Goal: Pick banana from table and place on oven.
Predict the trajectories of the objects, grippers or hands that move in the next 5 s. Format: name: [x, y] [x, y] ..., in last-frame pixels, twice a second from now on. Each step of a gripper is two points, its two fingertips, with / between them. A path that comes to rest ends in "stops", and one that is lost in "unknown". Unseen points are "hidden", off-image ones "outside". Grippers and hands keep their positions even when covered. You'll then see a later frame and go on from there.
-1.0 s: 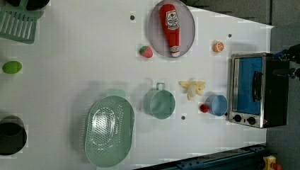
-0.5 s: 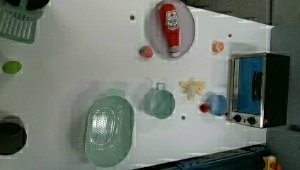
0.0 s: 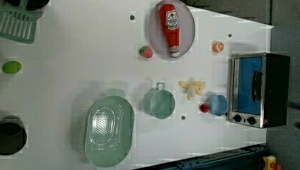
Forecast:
peeled toy banana: [193, 89] [193, 89] [193, 89] [193, 89] [193, 89] [212, 84] [246, 76] [274, 87] [283, 95] [292, 94] [286, 86]
black robot gripper: outside [224, 91]/[235, 109] [200, 82]/[211, 97] [190, 84]/[200, 97] [189, 86]/[195, 94] [207, 83]/[212, 88] [242, 75]/[246, 79] [272, 85]/[276, 90] [281, 94]/[285, 99] [289, 92]/[293, 98] [285, 84]/[288, 90]

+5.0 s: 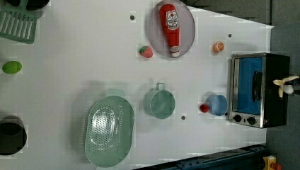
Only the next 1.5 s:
black robot gripper: [284, 84]/[288, 89] [288, 82]/[294, 94] outside outside

